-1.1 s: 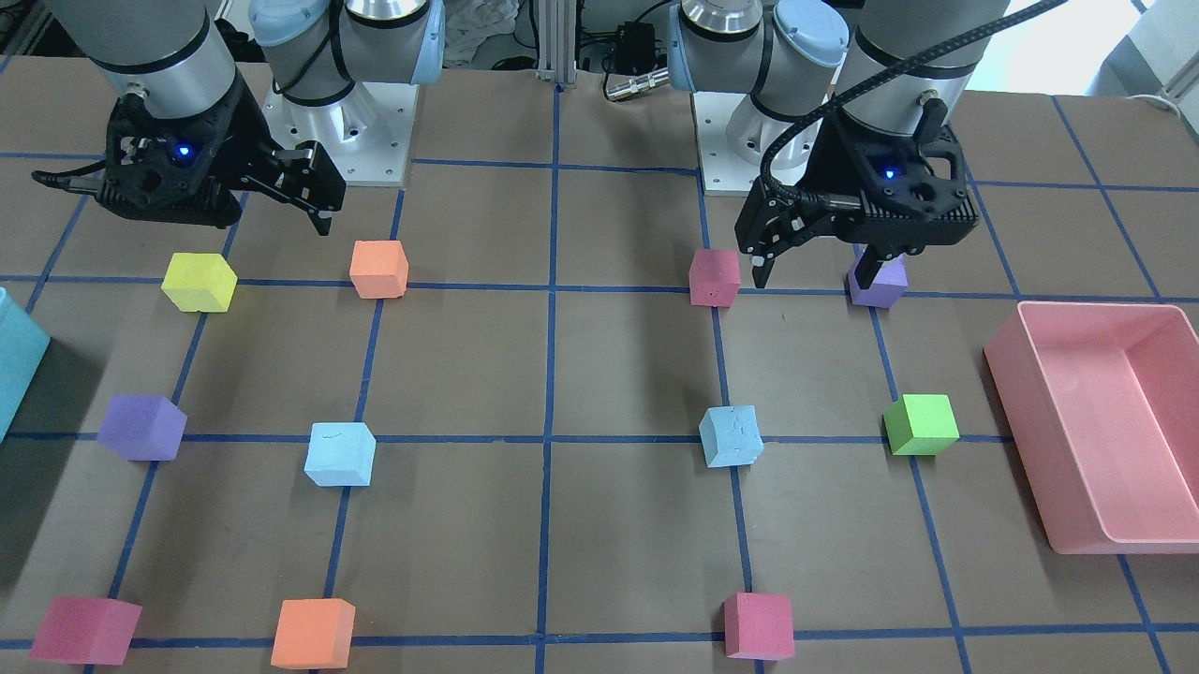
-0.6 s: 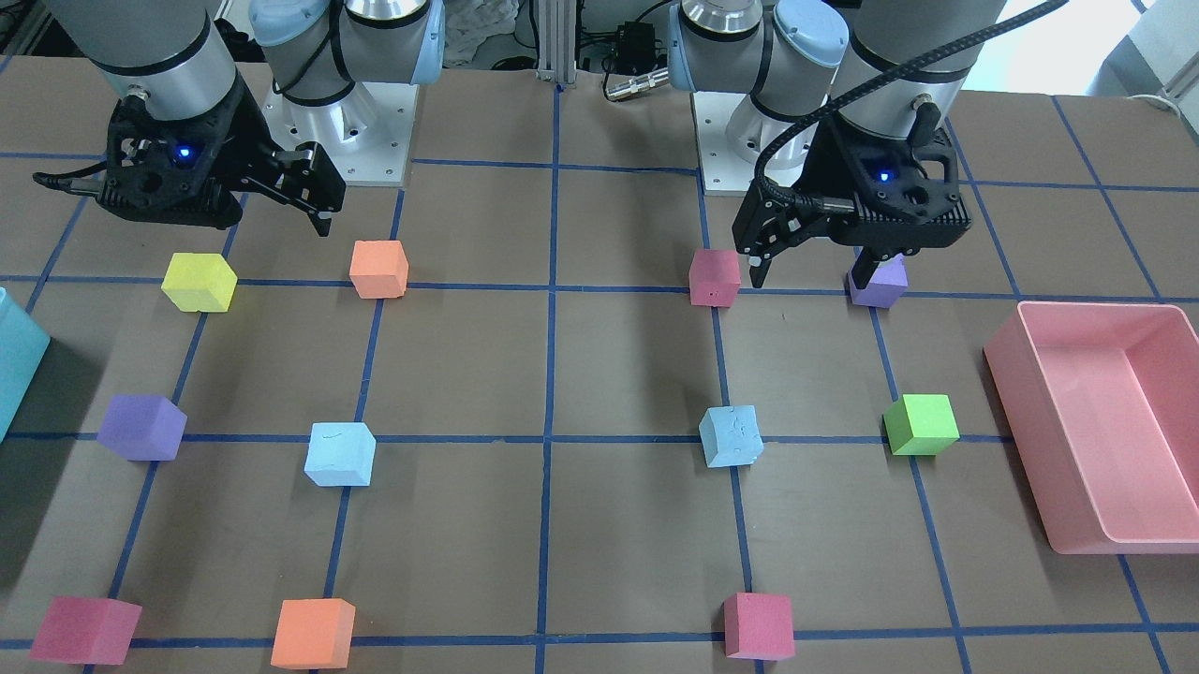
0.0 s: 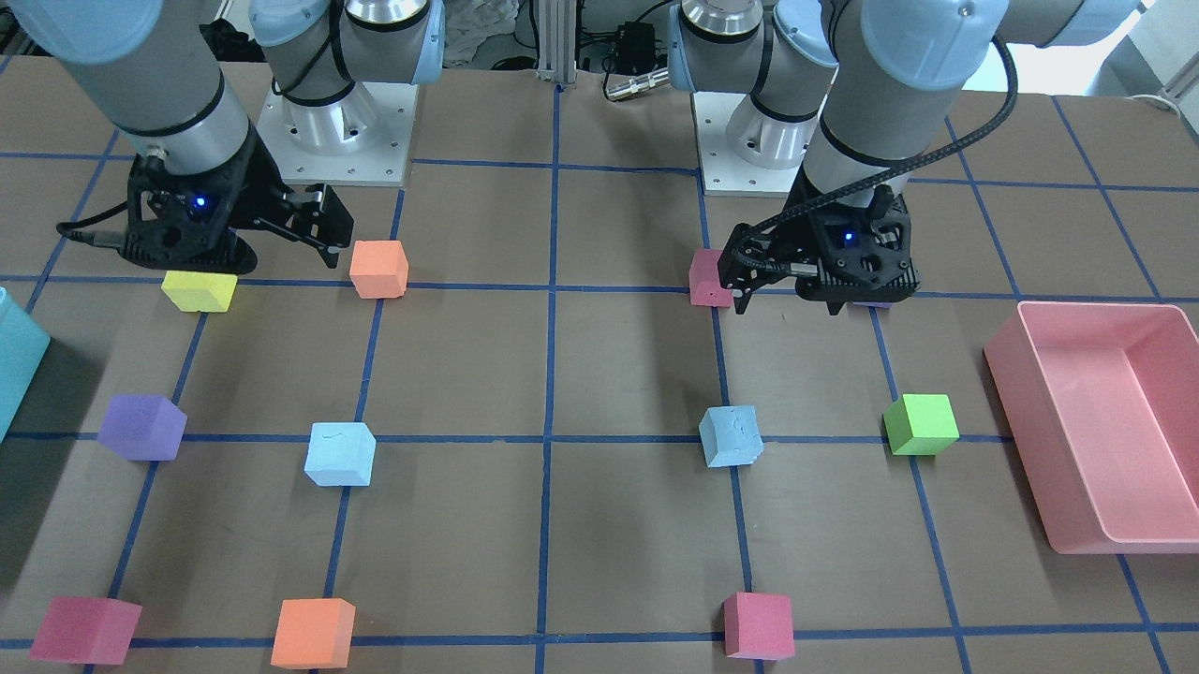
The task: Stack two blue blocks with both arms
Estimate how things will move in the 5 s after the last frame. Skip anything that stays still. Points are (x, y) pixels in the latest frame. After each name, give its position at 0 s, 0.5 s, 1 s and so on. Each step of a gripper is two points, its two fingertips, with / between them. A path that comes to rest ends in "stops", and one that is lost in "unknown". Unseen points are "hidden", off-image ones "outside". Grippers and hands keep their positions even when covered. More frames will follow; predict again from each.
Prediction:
light blue block: (339, 453) (339, 453) (339, 453) (341, 452) (346, 450) (350, 448) (452, 415) (516, 391) (539, 375) stops
light blue block: (731, 434) (731, 434) (731, 434) (731, 434) (731, 434) (731, 434) (731, 434) (735, 437) (742, 443) (713, 417) (676, 384)
robot's left gripper: (825, 313)/(740, 311) (791, 388)/(716, 387) (767, 441)/(699, 441) (764, 457)/(697, 457) (761, 456)/(696, 456) (757, 453)/(697, 455) (744, 453)/(703, 455) (751, 454)/(711, 456) (759, 458)/(718, 460) (757, 447)/(715, 448) (747, 405)/(704, 406)
robot's right gripper: (332, 266)/(242, 261) (344, 409)/(260, 404) (357, 446)/(280, 442) (367, 456)/(293, 452) (368, 465)/(303, 462) (367, 461)/(323, 459) (476, 418)/(433, 416) (547, 393)/(510, 392) (564, 382)/(528, 382) (572, 375)/(511, 376) (546, 380)/(475, 378)

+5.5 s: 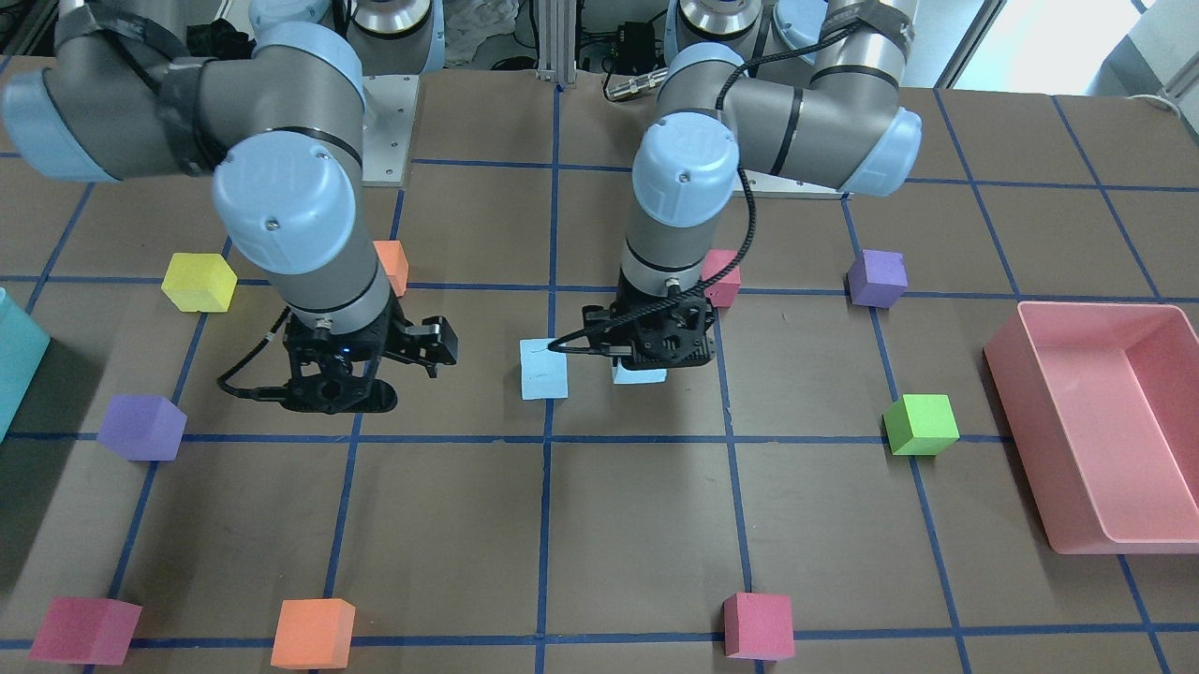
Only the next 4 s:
light blue block: (639, 352) (593, 349) (553, 345) (543, 343) stops
robot's left gripper: (662, 367)/(620, 370) (579, 356)/(538, 359) (562, 355)/(522, 358) (559, 354)/(519, 357) (560, 360)/(519, 363) (572, 358)/(503, 362) (638, 346)/(560, 344) (807, 308)/(719, 301) (852, 269)/(760, 264)
robot's right gripper: (434, 370)/(351, 369) (355, 301)/(265, 301) (312, 269)/(220, 264) (311, 258)/(218, 248) (332, 251)/(238, 243) stops

